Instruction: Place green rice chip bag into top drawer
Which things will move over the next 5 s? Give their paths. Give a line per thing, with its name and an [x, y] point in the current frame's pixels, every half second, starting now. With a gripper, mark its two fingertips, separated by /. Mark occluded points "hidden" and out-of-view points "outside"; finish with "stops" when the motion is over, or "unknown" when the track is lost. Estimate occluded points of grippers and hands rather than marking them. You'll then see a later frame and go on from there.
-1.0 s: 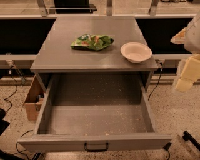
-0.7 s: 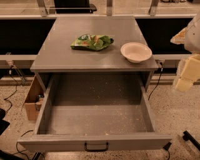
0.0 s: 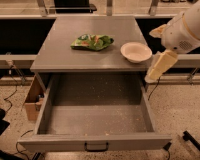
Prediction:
robot gripper: [148, 81]/[150, 33] [130, 66]/[134, 22] [121, 57]/[126, 13] [112, 52]/[115, 12] [106, 49]/[108, 14] [100, 47]/[102, 16] [97, 46]/[98, 24] [95, 47]/[95, 34] [94, 47]/[93, 37] [94, 43]/[94, 35] [96, 41]/[96, 33]

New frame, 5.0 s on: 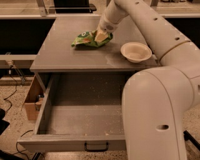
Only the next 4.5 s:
green rice chip bag: [92, 39] [104, 32] [106, 46] [104, 70] [102, 94] [101, 105] [100, 106] [103, 112] [111, 122] [111, 122]
robot gripper: [96, 41]/[96, 33] [107, 33]/[107, 25] [111, 46]/[111, 37] [113, 70]/[111, 60] [114, 93]/[111, 83] [111, 105]/[108, 95] [110, 105]/[107, 95] [112, 111]/[108, 92] [118, 122]/[107, 82] [120, 120]/[109, 74]

